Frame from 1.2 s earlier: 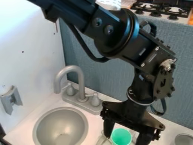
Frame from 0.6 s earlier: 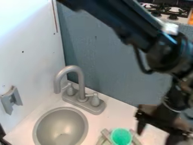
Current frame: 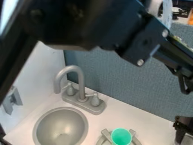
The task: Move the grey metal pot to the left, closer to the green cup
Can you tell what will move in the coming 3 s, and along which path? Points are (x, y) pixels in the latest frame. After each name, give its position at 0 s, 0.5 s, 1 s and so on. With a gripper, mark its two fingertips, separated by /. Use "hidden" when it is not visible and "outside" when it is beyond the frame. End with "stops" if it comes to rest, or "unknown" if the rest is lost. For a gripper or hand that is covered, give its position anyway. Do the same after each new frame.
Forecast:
grey metal pot: (186, 142) (186, 142) (186, 142) (180, 142) (172, 141) (162, 140) (156, 140)
black robot gripper: (178, 143)/(192, 144) (182, 144)/(192, 144) (180, 143)/(192, 144) (173, 138)/(189, 144) (164, 135)/(183, 144) (153, 134)/(172, 144) (147, 127)/(166, 138)

